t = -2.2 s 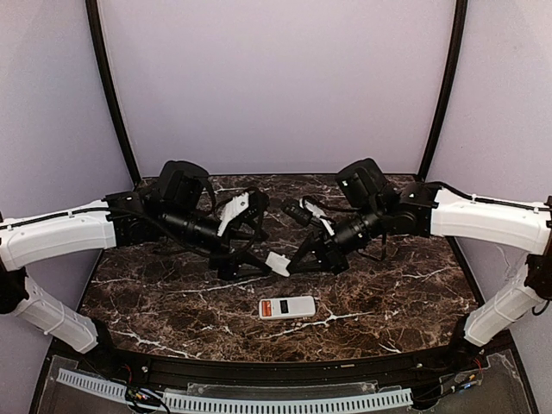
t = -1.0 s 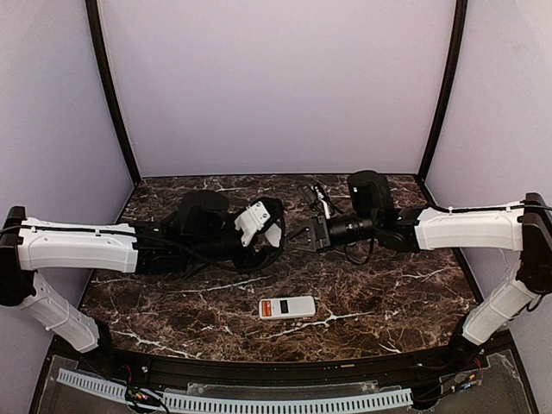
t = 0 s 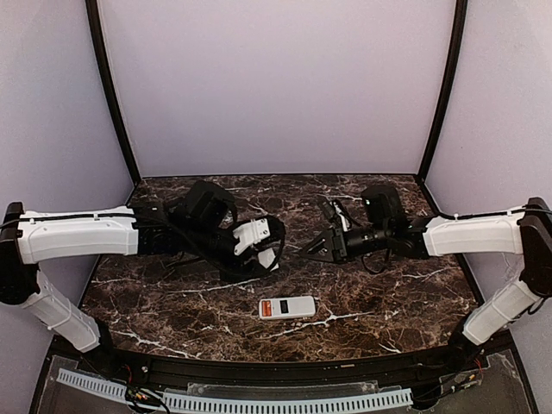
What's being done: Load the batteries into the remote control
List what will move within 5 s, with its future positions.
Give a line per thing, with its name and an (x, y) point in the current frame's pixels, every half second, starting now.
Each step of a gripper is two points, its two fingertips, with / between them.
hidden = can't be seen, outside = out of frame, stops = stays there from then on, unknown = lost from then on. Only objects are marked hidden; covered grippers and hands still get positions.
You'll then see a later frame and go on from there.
white battery cover: (268, 260) (268, 280) (268, 298) (268, 302) (268, 304) (274, 285) (279, 270) stops
left gripper: (267, 263)/(265, 267) (265, 284)/(262, 287) (264, 302)/(261, 305) (263, 306)/(260, 310) (263, 307)/(260, 311) (269, 288)/(267, 292) (274, 274)/(273, 277) (275, 273)/(273, 276) stops
right gripper: (300, 251)/(303, 256) (305, 263)/(307, 267) (309, 273)/(310, 276) (309, 275)/(310, 279) (308, 277)/(309, 280) (296, 269)/(297, 274) (287, 263)/(288, 270) stops

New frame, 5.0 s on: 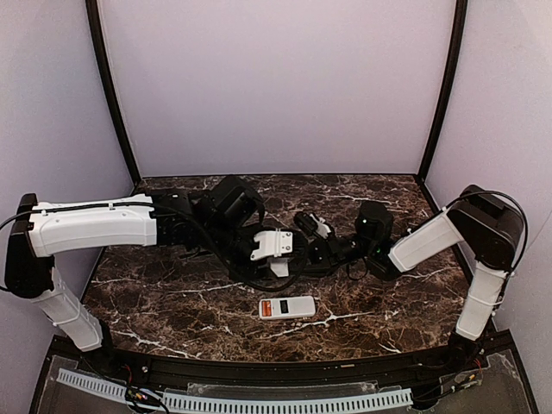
white battery cover: (279, 267) (274, 287) (270, 305) stops
left gripper: (275, 269)/(273, 273) (270, 290)/(268, 294) (266, 309)/(263, 313) stops
right gripper: (286, 265)/(288, 273) (307, 263)/(309, 270) (327, 262)/(328, 267) (329, 264)/(330, 269) stops

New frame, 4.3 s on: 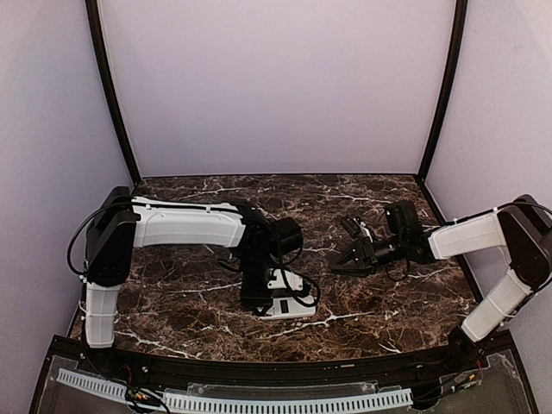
white battery cover: (268, 307) (268, 308) (268, 308) (272, 290) (277, 270) (276, 267) (276, 265) (276, 263) (275, 262) (275, 268) (275, 262)
left gripper: (264, 309)/(261, 314) (263, 310)/(261, 315) (263, 310)/(260, 316) (268, 293)/(265, 297) (273, 273)/(271, 276) (272, 271)/(270, 274) (272, 268)/(270, 271) (272, 265)/(270, 269) (271, 264)/(269, 268) (271, 271)/(268, 275) (267, 263)/(264, 273)
right gripper: (329, 266)/(330, 271) (329, 267)/(330, 272) (329, 267)/(330, 273) (318, 263)/(319, 268) (304, 258)/(306, 264) (289, 260)/(290, 268) (284, 258)/(286, 266) (282, 255)/(284, 264) (281, 256)/(283, 265) (279, 259)/(280, 265) (279, 255)/(280, 260)

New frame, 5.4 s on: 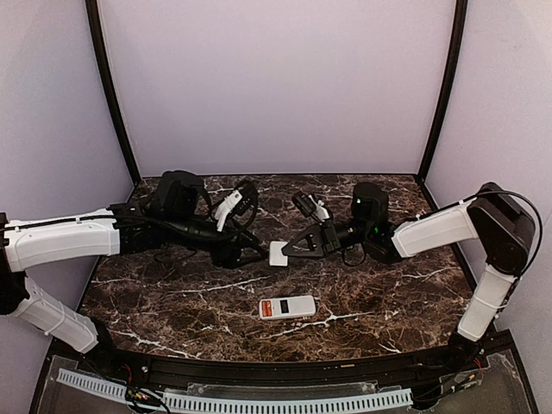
white battery cover: (279, 254) (280, 248) (279, 244) (278, 238) (276, 233) (274, 227) (269, 218) (249, 215) (237, 231) (232, 256) (233, 273)
white remote control: (287, 308) (287, 308) (287, 308) (287, 308) (287, 308) (287, 308) (287, 308) (287, 308) (287, 308) (285, 305) (278, 300)
left gripper: (267, 248)/(265, 256) (275, 241)/(275, 244) (274, 240)/(274, 243) (274, 235)/(274, 238) (274, 230)/(274, 234) (273, 225)/(273, 229) (267, 216)/(267, 220) (248, 213)/(248, 217) (239, 230)/(239, 233) (235, 253)/(234, 256) (236, 271)/(234, 273)
right gripper: (282, 249)/(283, 253) (284, 244)/(285, 248) (283, 240)/(284, 243) (283, 235)/(284, 238) (283, 230)/(284, 233) (283, 224)/(284, 228) (291, 215)/(294, 221) (284, 282)/(289, 289) (298, 303)/(298, 318) (297, 297)/(294, 316) (288, 292)/(283, 311)

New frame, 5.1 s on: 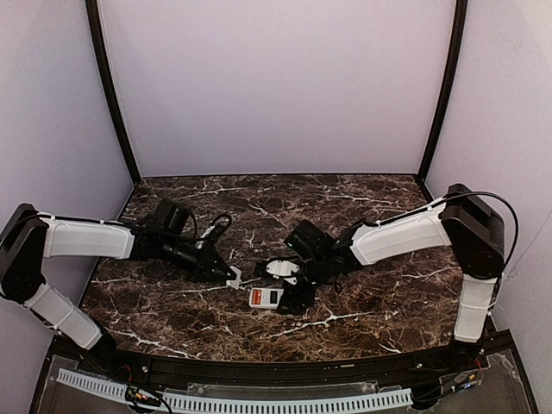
white battery cover: (234, 277) (245, 291) (253, 289) (256, 289) (256, 289) (256, 292) stops
left gripper: (236, 275)/(235, 278) (247, 288)/(246, 291) (256, 287)/(254, 290) (259, 286)/(257, 289) (259, 287)/(258, 290) (259, 289)/(257, 292) (260, 290)/(258, 292) (262, 290)/(259, 293) (261, 292)/(257, 296) (259, 291)/(256, 294) (256, 291)/(253, 295)
right gripper: (285, 292)/(280, 310) (298, 293)/(292, 311) stops

